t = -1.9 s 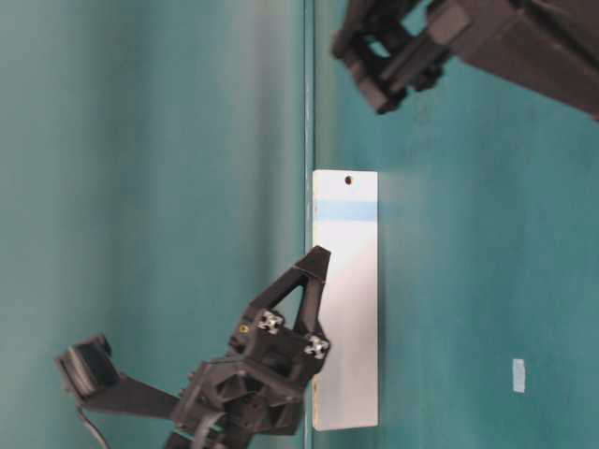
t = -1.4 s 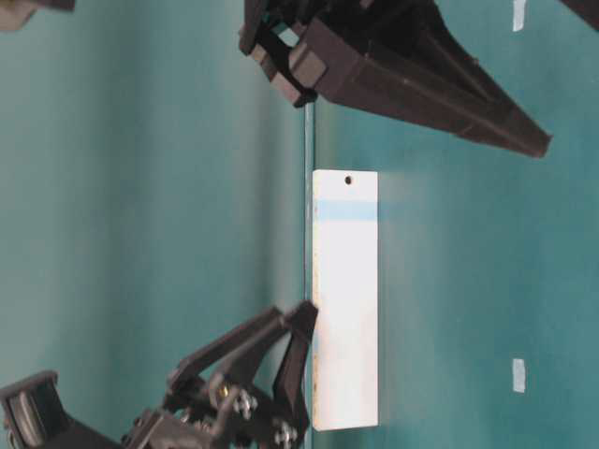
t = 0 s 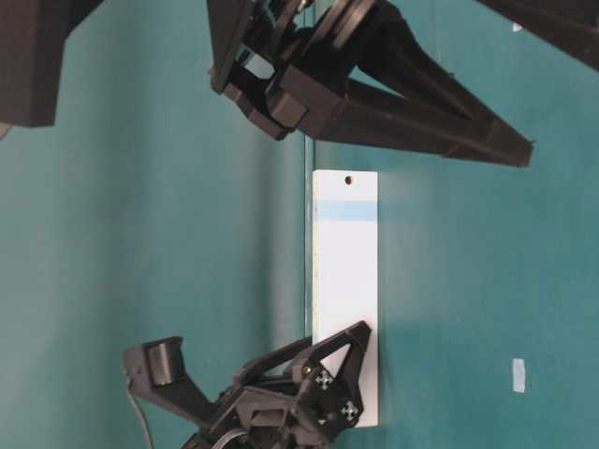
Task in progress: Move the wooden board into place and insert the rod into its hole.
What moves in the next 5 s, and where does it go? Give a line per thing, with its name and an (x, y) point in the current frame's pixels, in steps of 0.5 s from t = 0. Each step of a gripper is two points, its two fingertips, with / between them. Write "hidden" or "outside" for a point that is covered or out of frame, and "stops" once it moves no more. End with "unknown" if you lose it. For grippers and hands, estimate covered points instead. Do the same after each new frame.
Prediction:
white wooden board with blue tape: (345, 299) (344, 299) (313, 294) (280, 283) (331, 250) (400, 212) (425, 187) (433, 189) (441, 192) (450, 199) (460, 200)
left gripper: (365, 326)/(326, 335) (374, 322)/(338, 332) (344, 316)/(323, 324) (314, 305)/(296, 313) (373, 278)/(352, 288) (444, 246)/(419, 259) (472, 224)/(444, 238) (480, 227)/(452, 241) (489, 231)/(460, 245) (498, 239)/(464, 252) (505, 239)/(452, 253)
right gripper: (528, 154)/(597, 82) (516, 162)/(597, 98) (514, 163)/(597, 103) (517, 160)/(597, 100) (517, 160)/(597, 100) (517, 160)/(597, 100) (517, 160)/(597, 100) (517, 160)/(597, 100) (517, 160)/(597, 100) (515, 162)/(597, 103) (508, 170)/(597, 115)

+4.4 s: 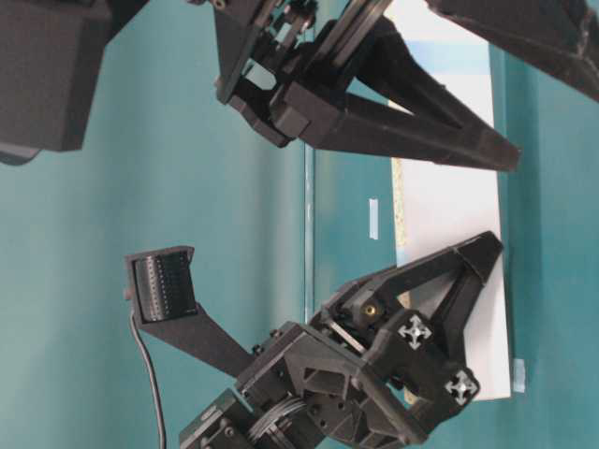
white wooden board with blue tape: (447, 198) (458, 200) (468, 202) stops
left gripper: (496, 239)/(467, 252) (503, 239)/(455, 253) (511, 239)/(442, 254) (517, 247)/(443, 262) (523, 256)/(447, 270) (530, 265)/(450, 279) (533, 271)/(453, 284) (537, 276)/(456, 289) (540, 282)/(458, 294) stops
right gripper: (517, 160)/(597, 100) (510, 168)/(597, 112) (503, 177)/(597, 124) (522, 207)/(597, 167) (546, 243)/(597, 217) (571, 279)/(597, 267) (581, 290)/(597, 283) (587, 297)/(597, 291) (593, 303)/(597, 300) (594, 304)/(597, 301) (512, 291)/(518, 294)

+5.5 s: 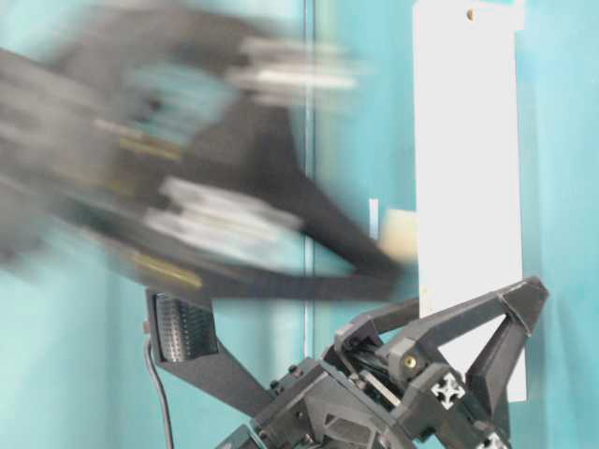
short wooden rod: (399, 240) (225, 134) (243, 95) (288, 85) (320, 75) (347, 67) (376, 71) (393, 78) (405, 72) (404, 69) (405, 66)
left gripper: (542, 284)/(459, 296) (542, 284)/(459, 296) (542, 284)/(459, 295) (520, 261)/(455, 273) (507, 253)/(463, 266) (502, 255)/(472, 268) stops
right gripper: (386, 271)/(395, 283) (192, 170)/(212, 157) (212, 118)/(229, 108) (258, 104)/(275, 95) (291, 92)/(308, 83) (320, 83)/(337, 75) (348, 87)/(365, 79) (366, 96)/(383, 87) (377, 90)/(395, 80) (375, 82)/(393, 73) (376, 76)/(393, 67)

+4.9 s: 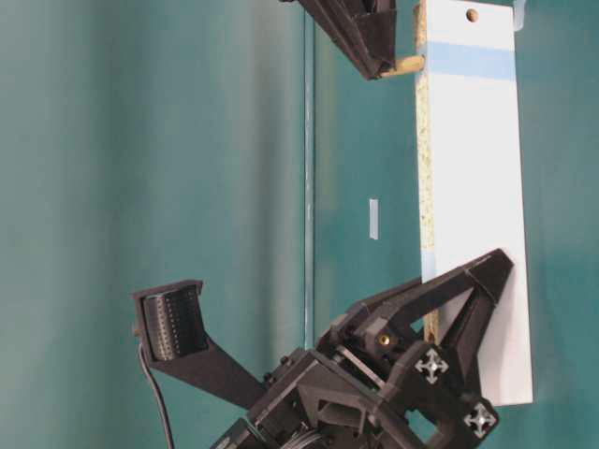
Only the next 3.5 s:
short wooden rod: (403, 66) (410, 64) (416, 63) (422, 63) stops
left gripper: (506, 255)/(476, 268) (507, 255)/(477, 268) (508, 256)/(478, 268) (509, 257)/(479, 269) (509, 257)/(479, 269) (506, 262)/(471, 272) (486, 287)/(434, 287) (456, 318)/(409, 311)
right gripper: (373, 78)/(391, 68) (384, 71)/(401, 62) (395, 60)/(410, 52) (405, 48)/(420, 40) (380, 41)/(408, 22) (346, 33)/(388, 5) (316, 18)/(370, 0) (316, 8)/(370, 0)

